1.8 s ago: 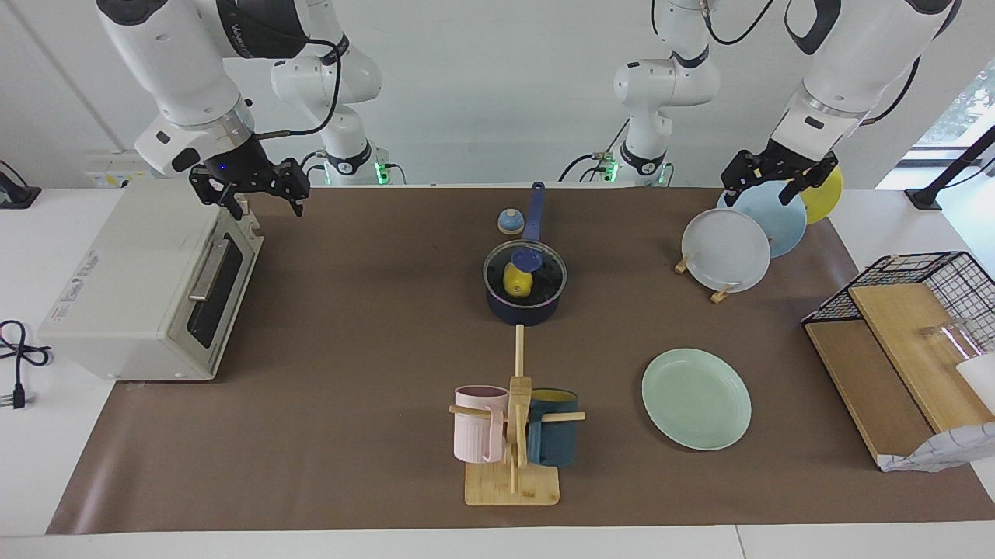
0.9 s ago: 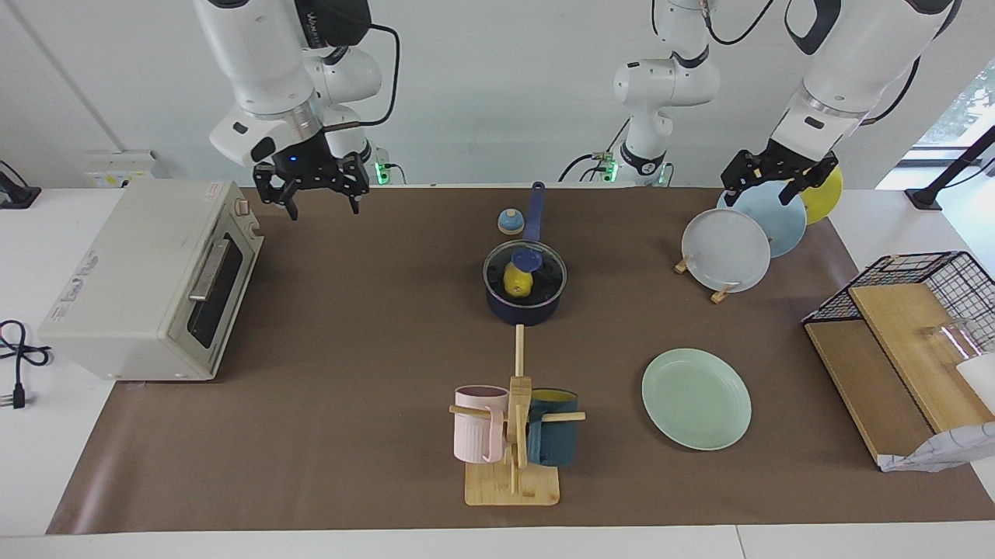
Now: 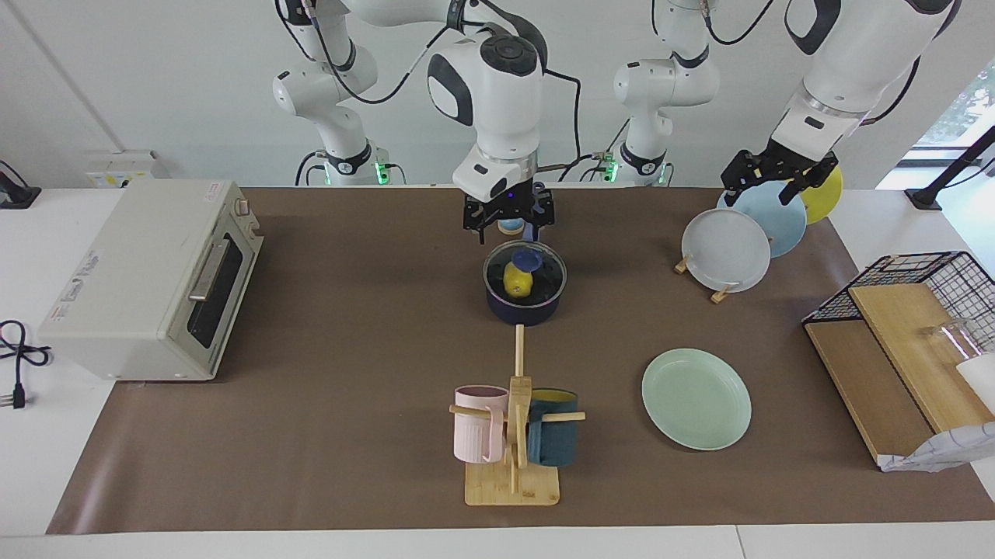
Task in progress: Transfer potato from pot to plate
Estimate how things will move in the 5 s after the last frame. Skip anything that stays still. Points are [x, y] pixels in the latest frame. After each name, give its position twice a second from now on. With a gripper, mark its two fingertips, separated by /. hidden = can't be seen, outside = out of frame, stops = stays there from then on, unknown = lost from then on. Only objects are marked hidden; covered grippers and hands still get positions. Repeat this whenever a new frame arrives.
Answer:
glass pot lid with blue knob: [524, 272] [524, 272] [524, 272] [524, 272] [524, 272] [524, 272] [511, 275] [431, 307] [351, 332] [326, 327] [319, 317]
robot's left gripper: [732, 202]/[783, 199] [732, 202]/[783, 199] [732, 202]/[783, 199] [732, 202]/[783, 199] [732, 202]/[783, 199] [732, 202]/[783, 199] [732, 201]/[783, 199] [708, 204]/[760, 201] [590, 227]/[636, 223] [520, 272]/[561, 265] [509, 279]/[549, 273]
robot's right gripper: [485, 242]/[533, 239] [510, 255]/[554, 253] [503, 258]/[547, 257] [502, 260]/[545, 258] [504, 264]/[544, 262] [510, 265]/[540, 263] [499, 262]/[530, 260] [415, 297]/[449, 292] [321, 329]/[355, 321] [299, 319]/[330, 311] [301, 311]/[331, 304]

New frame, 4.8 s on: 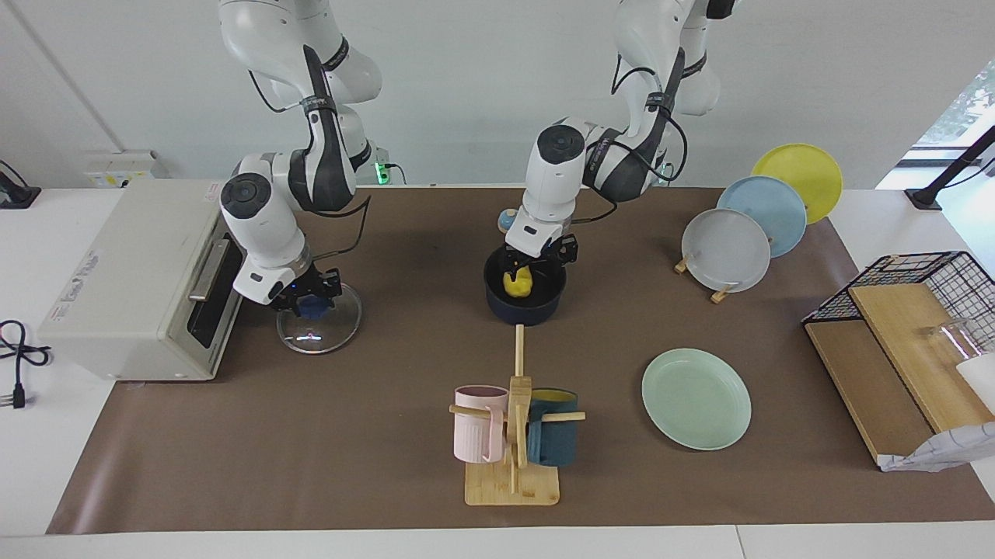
yellow potato: [518, 278] [518, 278] [518, 278] [522, 279] [524, 278] [557, 257] [663, 295] [697, 367] [698, 382] stops
robot's left gripper: [513, 278]/[553, 272] [505, 283]/[545, 277] [502, 283]/[540, 278] [508, 284]/[533, 281] [509, 283]/[534, 280] [546, 260]/[574, 255] [673, 297]/[702, 292] [687, 372]/[715, 370] [688, 384]/[716, 383] [685, 386]/[714, 386] [724, 354]/[773, 350]
robot's right gripper: [300, 313]/[330, 306] [302, 309]/[331, 301] [298, 309]/[333, 300] [282, 310]/[327, 299] [256, 283]/[307, 271] [247, 264]/[300, 252] [248, 247]/[302, 237] [243, 236]/[298, 226] [238, 234]/[294, 224] stops

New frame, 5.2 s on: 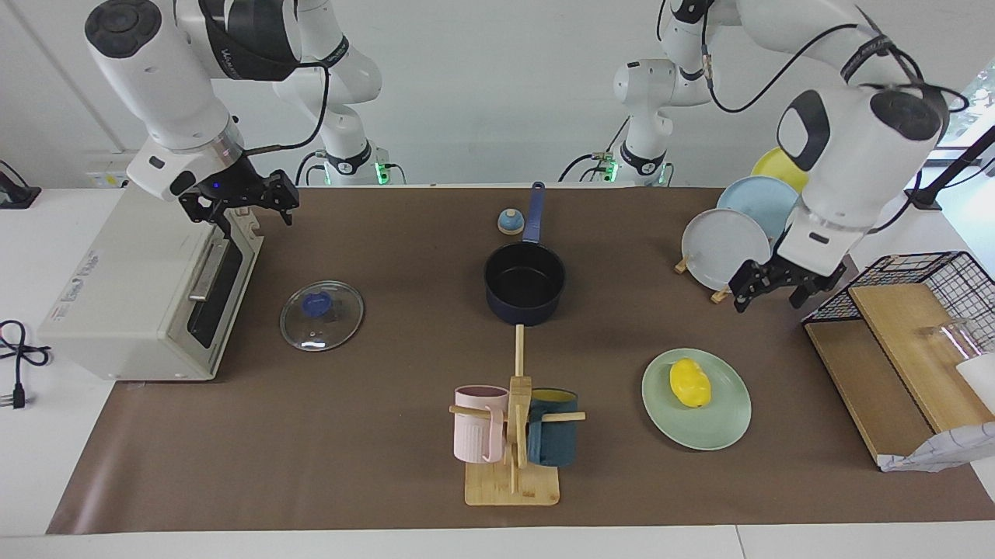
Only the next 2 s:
robot's left gripper: [742, 309]/[793, 305] [748, 215]/[800, 210] [734, 224]/[784, 219] [728, 214]/[779, 211] [726, 213]/[776, 211]
robot's right gripper: [230, 230]/[287, 222] [226, 226]/[282, 218] [218, 221]/[274, 215] [209, 221]/[267, 215] [209, 221]/[266, 215]

